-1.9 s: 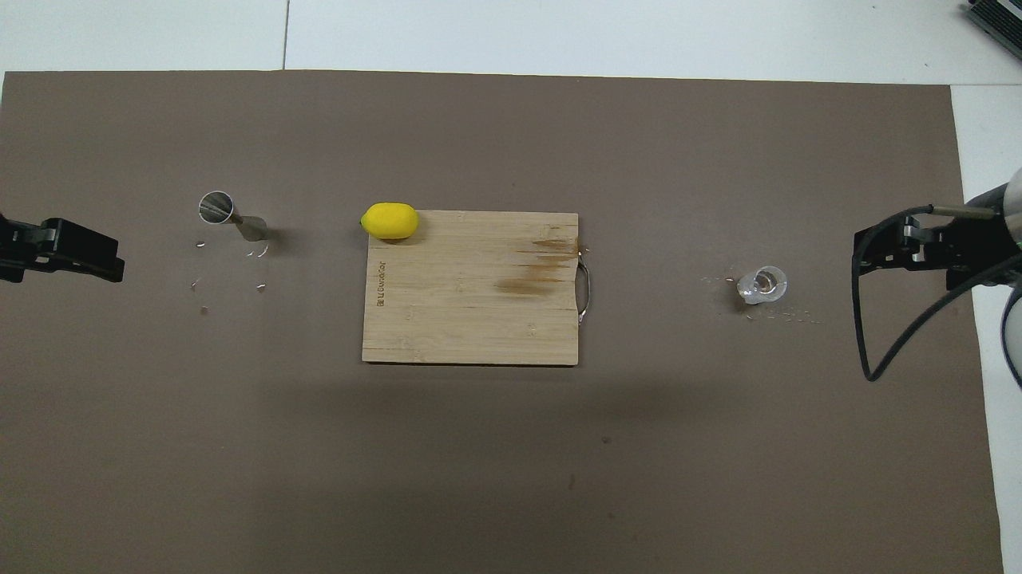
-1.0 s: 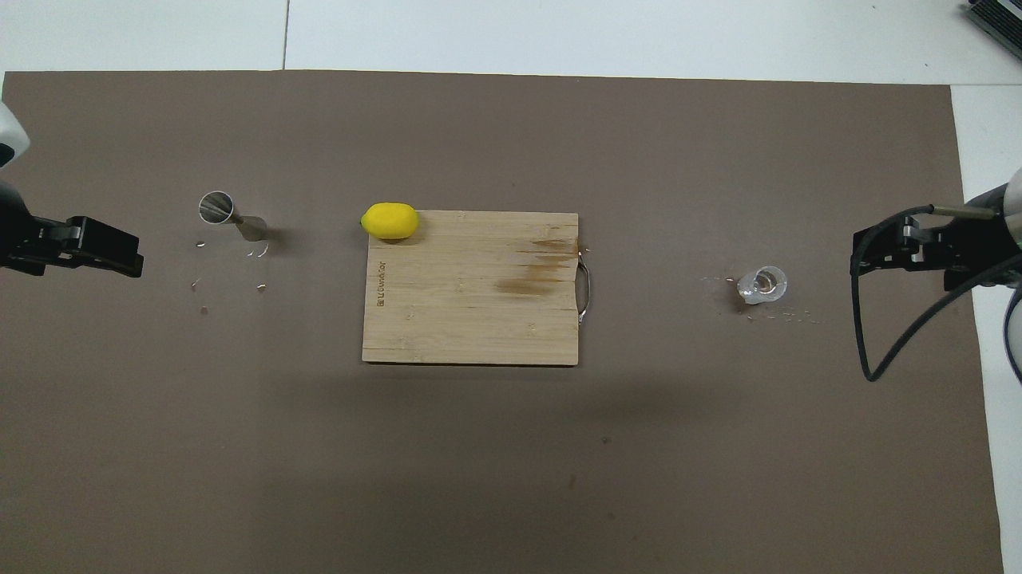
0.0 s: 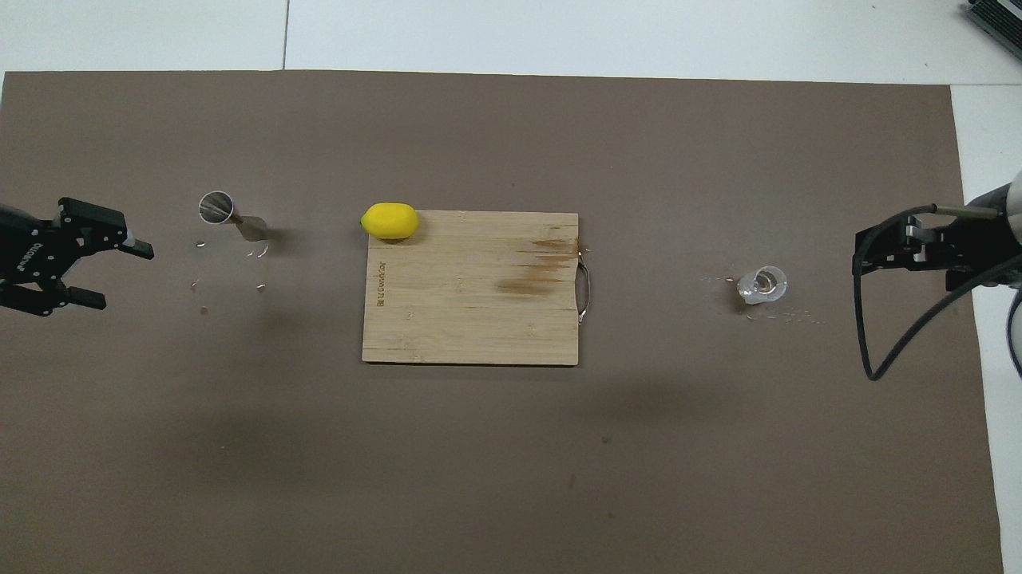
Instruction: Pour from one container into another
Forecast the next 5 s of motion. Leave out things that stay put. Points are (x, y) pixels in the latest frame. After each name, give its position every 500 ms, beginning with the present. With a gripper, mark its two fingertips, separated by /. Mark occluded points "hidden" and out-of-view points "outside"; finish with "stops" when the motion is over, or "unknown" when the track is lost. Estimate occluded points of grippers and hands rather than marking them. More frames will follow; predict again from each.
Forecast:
robot's left gripper: (148, 252)/(102, 299) (160, 213)/(155, 281) (165, 199)/(183, 255) (178, 194)/(202, 245) (199, 192)/(221, 244) (200, 185)/(224, 237) (200, 180)/(225, 231) (201, 178)/(226, 226) (202, 178)/(226, 221) (211, 181)/(228, 211) (217, 181)/(232, 208)
robot's right gripper: (948, 280)/(860, 266) (948, 280)/(860, 266) (948, 280)/(860, 266) (948, 280)/(860, 266) (948, 280)/(860, 266) (946, 280)/(857, 266) (938, 276)/(855, 255) (911, 270)/(840, 229) (901, 262)/(848, 211) (851, 264)/(820, 217) (837, 266)/(816, 206)

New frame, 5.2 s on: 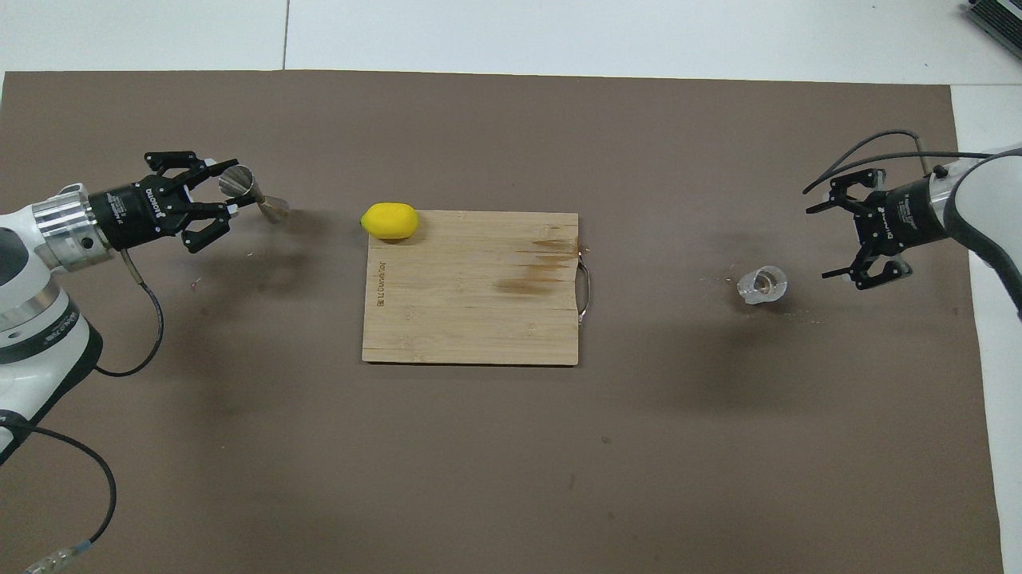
metal jigger: (252, 193) (364, 197) (484, 216) (541, 234) (552, 238) (554, 241) (550, 241) (534, 244) stops
robot's left gripper: (240, 162)/(254, 191) (373, 159)/(382, 195) (485, 184)/(494, 220) (541, 206)/(551, 240) (560, 212)/(570, 244) (556, 212)/(566, 244) (552, 213)/(562, 245) (532, 198)/(549, 250) (530, 185)/(548, 246) (504, 170)/(515, 240) (400, 147)/(397, 215)
robot's right gripper: (824, 272)/(809, 214) (805, 294)/(796, 238) (795, 307)/(786, 252) (775, 311)/(770, 258) (760, 316)/(755, 263) (760, 317)/(755, 263) (761, 312)/(757, 268) (761, 311)/(757, 270) (760, 310)/(756, 271) (758, 304)/(755, 276) (761, 299)/(759, 270)

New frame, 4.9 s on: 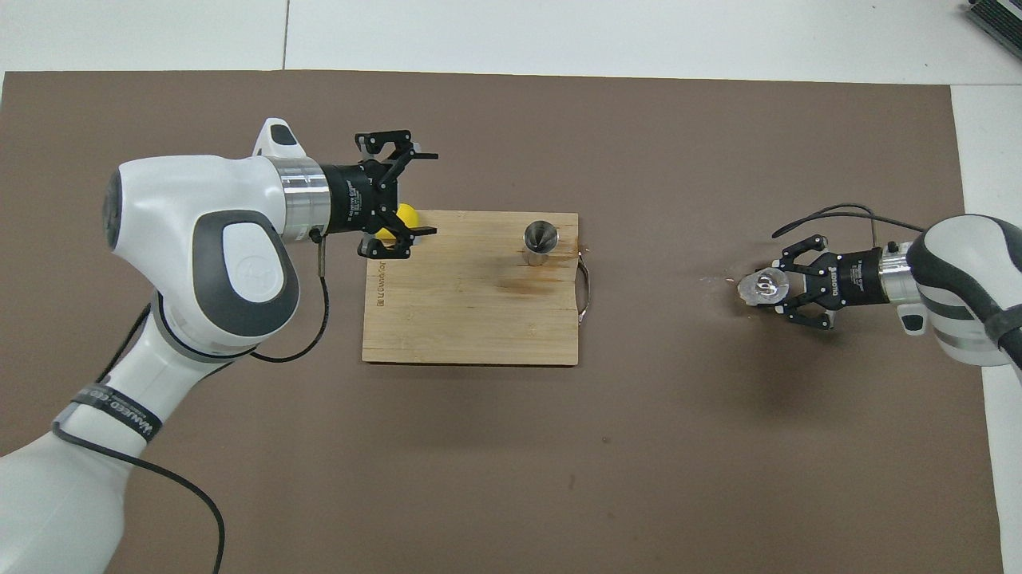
clear shot glass: (763, 287) (756, 264) (724, 233) (672, 210) (621, 202) (587, 212) (573, 217) (570, 217) (570, 221) stops
robot's left gripper: (428, 154)/(429, 223) (282, 120)/(266, 185) (246, 116)/(210, 173) (215, 147)/(150, 177) (179, 232)/(96, 224) (148, 271)/(59, 262) (133, 266)/(46, 266) (111, 266)/(24, 271) (117, 273)/(29, 277) stops
robot's right gripper: (760, 302)/(757, 274) (751, 281)/(751, 251) (720, 252)/(722, 221) (669, 230)/(674, 199) (621, 226)/(627, 195) (596, 234)/(601, 202) (588, 233)/(591, 200) (592, 233)/(592, 200) (592, 241)/(589, 207) stops

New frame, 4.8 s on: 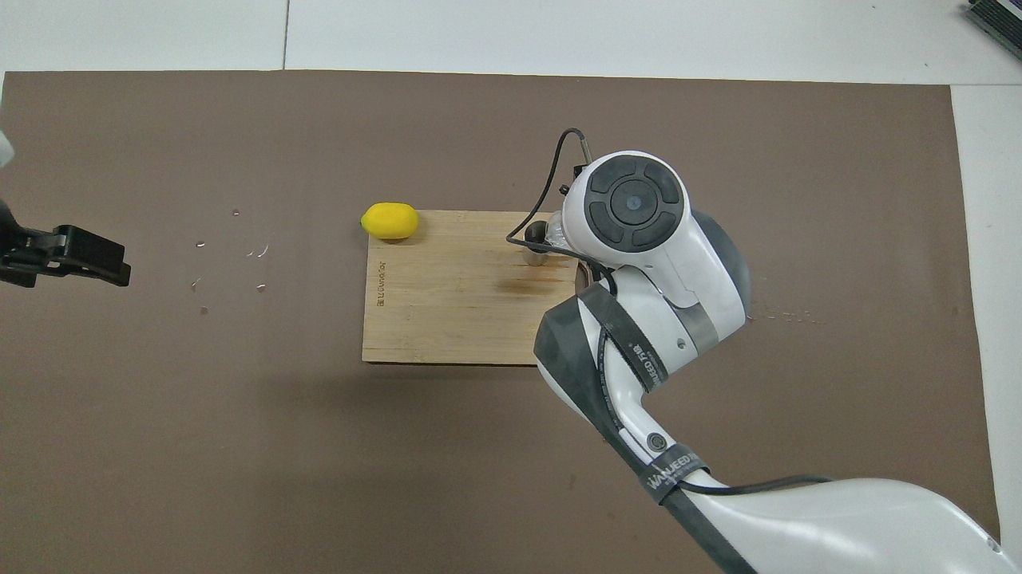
clear shot glass: (567, 228) (567, 226) (564, 225) (565, 220) (598, 212) (652, 216) (692, 243) (719, 268) (736, 281) (758, 292) (783, 299)
robot's right gripper: (591, 242)/(586, 208) (590, 239)/(585, 205) (585, 241)/(581, 207) (587, 238)/(585, 204) (607, 226)/(610, 193) (654, 232)/(655, 200) (696, 265)/(695, 235) (717, 284)/(714, 255) (733, 296)/(730, 268) (754, 307)/(750, 278) (778, 313)/(776, 285)

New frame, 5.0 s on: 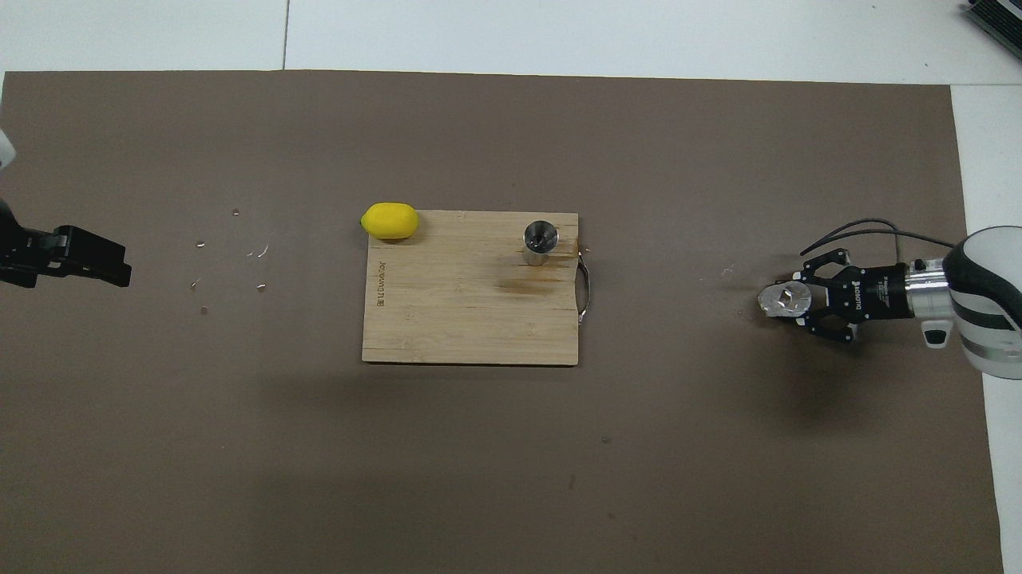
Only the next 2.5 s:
robot's right gripper: (779, 313)/(777, 285) (808, 320)/(800, 269) (849, 319)/(820, 265) (823, 310)/(768, 280) (865, 278)/(794, 258) (914, 255)/(832, 235)

